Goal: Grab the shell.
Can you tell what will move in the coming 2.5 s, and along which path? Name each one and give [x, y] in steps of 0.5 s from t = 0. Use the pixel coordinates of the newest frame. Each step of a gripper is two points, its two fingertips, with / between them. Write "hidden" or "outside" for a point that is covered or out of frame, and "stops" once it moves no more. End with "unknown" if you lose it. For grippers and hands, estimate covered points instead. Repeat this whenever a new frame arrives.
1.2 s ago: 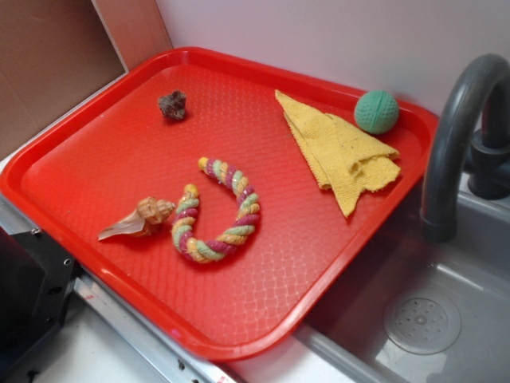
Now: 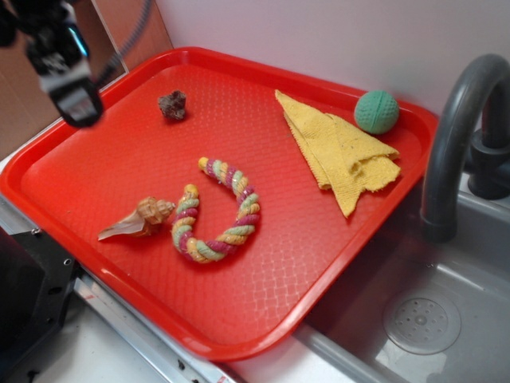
tan spiral seashell: [140, 219] [140, 219] [140, 219] [140, 219] [136, 211] [131, 201]
robot's right gripper: [85, 68]/[98, 107] [126, 124]/[138, 167] [149, 172]/[159, 216] [146, 200]/[156, 243] [145, 207]/[156, 247] [143, 203]/[154, 236]

